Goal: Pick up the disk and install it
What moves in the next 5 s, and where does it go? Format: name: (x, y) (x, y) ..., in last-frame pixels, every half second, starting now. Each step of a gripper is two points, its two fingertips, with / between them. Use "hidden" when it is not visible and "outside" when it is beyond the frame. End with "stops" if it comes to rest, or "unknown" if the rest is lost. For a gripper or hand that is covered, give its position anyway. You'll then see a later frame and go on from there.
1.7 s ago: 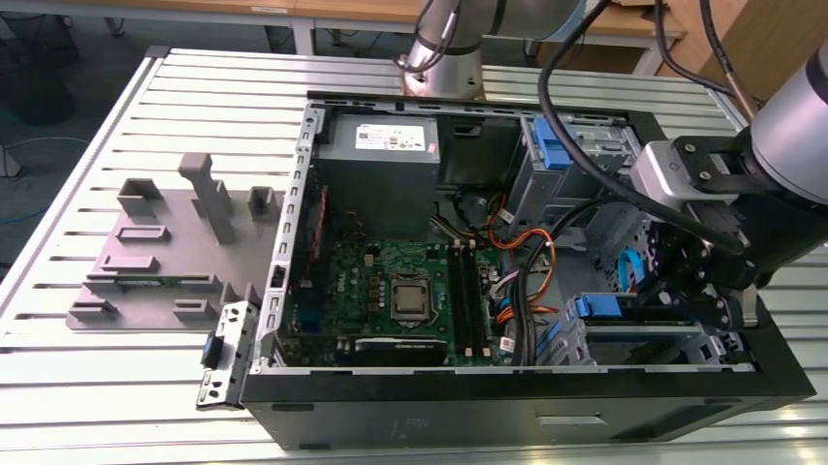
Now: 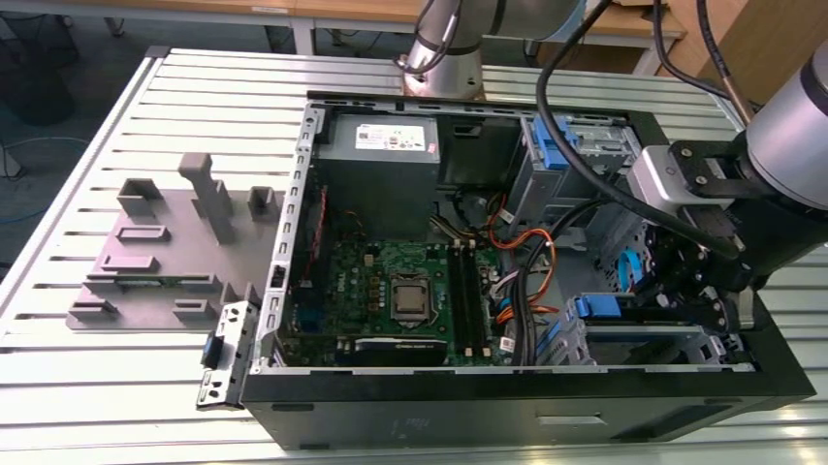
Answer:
black SATA power connector: (634, 296) (636, 293) (638, 291) (640, 288) (644, 284) (647, 280) (649, 277) (650, 276) (651, 275) (653, 275) (660, 278)
black robot gripper: (633, 298)/(631, 289) (635, 297)/(634, 287) (637, 295)/(636, 286) (640, 292)/(639, 283) (645, 288)/(642, 279) (649, 283)/(646, 274) (650, 280)/(648, 271) (651, 278)/(649, 269) (652, 278)/(650, 269) (655, 278)/(652, 269) (662, 280)/(659, 271)

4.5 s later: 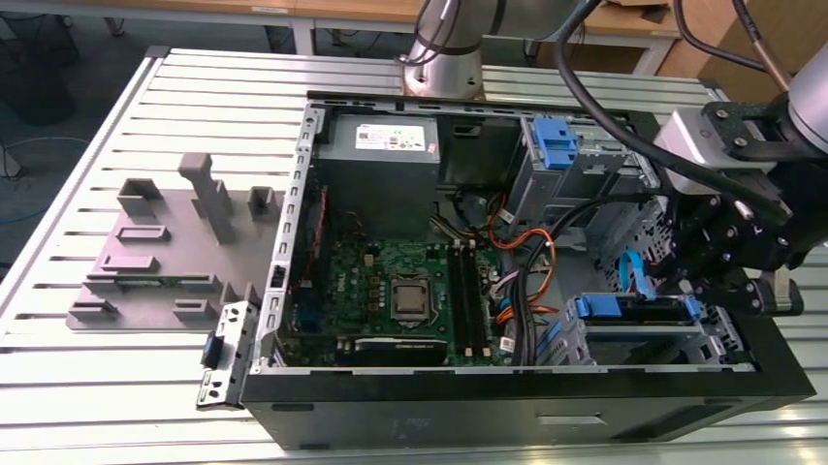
black SATA power connector: (653, 275) (660, 278) (664, 279) (666, 279) (670, 281) (673, 282) (677, 284) stops
black robot gripper: (655, 278)/(652, 269) (662, 280)/(659, 271) (666, 281)/(664, 272) (669, 280)/(666, 271) (673, 282)/(670, 273) (677, 284)/(675, 275) (683, 286)/(680, 277) (688, 288)/(686, 279) stops

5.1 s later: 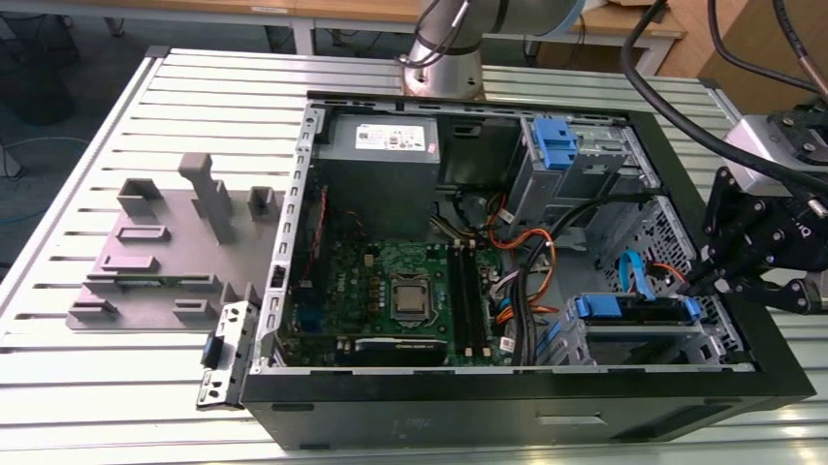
black SATA power connector: (682, 287) (682, 287) (679, 287) (674, 288) (669, 288) (670, 290) (671, 292) (671, 294) (671, 295) stops
black robot gripper: (690, 289)/(687, 280) (690, 289)/(687, 280) (687, 289)/(684, 280) (679, 289)/(676, 280) (673, 290)/(670, 281) (675, 291)/(672, 282) (676, 293)/(673, 284) (677, 294)/(674, 285) (676, 295)/(674, 286) (676, 299)/(673, 290) (674, 302)/(672, 293)

